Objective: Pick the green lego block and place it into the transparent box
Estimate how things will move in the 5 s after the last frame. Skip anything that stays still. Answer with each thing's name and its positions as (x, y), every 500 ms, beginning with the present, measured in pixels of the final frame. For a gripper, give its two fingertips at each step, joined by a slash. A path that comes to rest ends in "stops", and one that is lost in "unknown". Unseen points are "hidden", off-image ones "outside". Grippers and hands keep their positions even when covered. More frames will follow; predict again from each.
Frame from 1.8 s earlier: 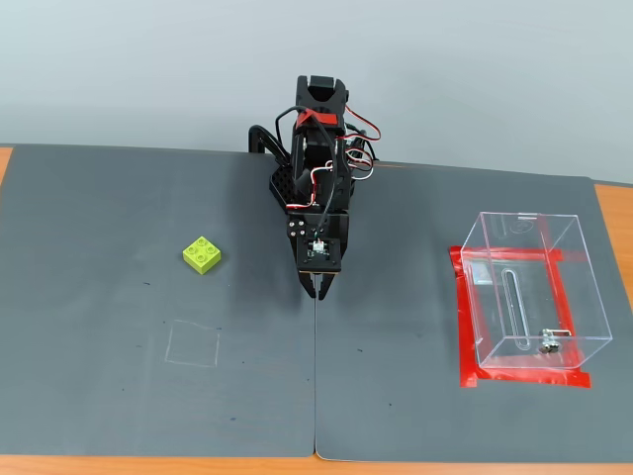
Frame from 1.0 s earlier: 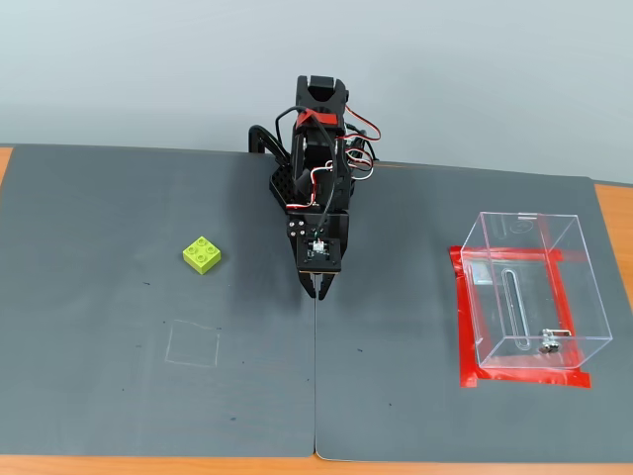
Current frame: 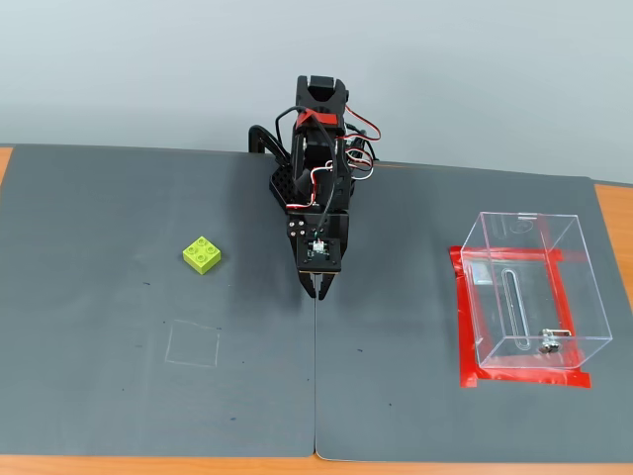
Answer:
gripper: (314, 298)/(314, 298) (314, 298)/(314, 298) (314, 298)/(314, 298) (312, 285)/(312, 285) (300, 274)/(299, 274) (256, 240)/(256, 240) (214, 219)/(186, 205) (180, 208)/(151, 188) (173, 223)/(147, 203) (180, 245)/(153, 225) (197, 261)/(170, 244)

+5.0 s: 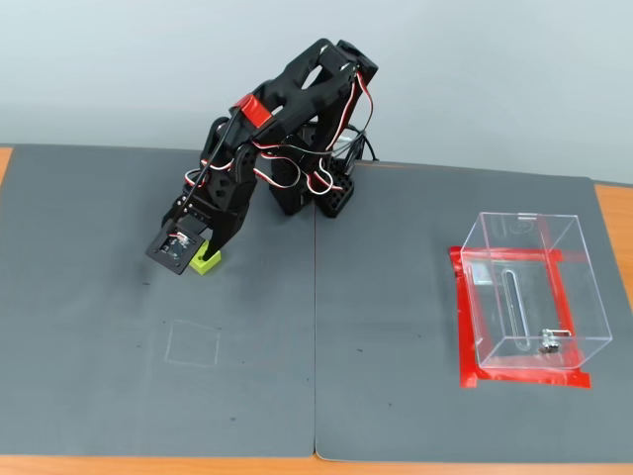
green lego block: (202, 255) (202, 255) (202, 255) (202, 256) (202, 256) (202, 256) (185, 254) (240, 280) (362, 252) (484, 225) (517, 219)
gripper: (197, 261)/(170, 244) (205, 267)/(177, 251) (212, 265)/(185, 250) (209, 266)/(182, 250) (208, 264)/(192, 255) (208, 264)/(192, 255) (195, 264)/(178, 254) (252, 288)/(230, 282) (416, 275)/(402, 282) (484, 224)/(481, 234) (517, 216)/(516, 228)

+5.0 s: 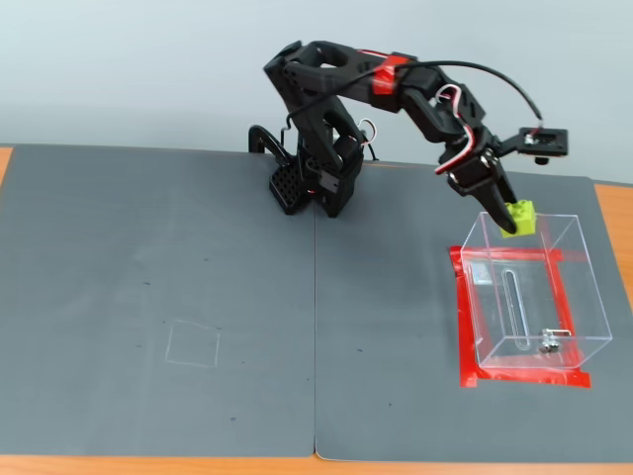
green lego block: (517, 219) (537, 236) (528, 272) (521, 301) stops
gripper: (517, 216)/(516, 228) (534, 231)/(536, 244) (541, 233)/(543, 246) (540, 234)/(546, 261) (532, 241)/(536, 268) (507, 245)/(507, 247) (433, 258)/(433, 258) (345, 276)/(345, 276) (324, 290)/(324, 290) (318, 301)/(318, 301) (316, 298)/(315, 298)

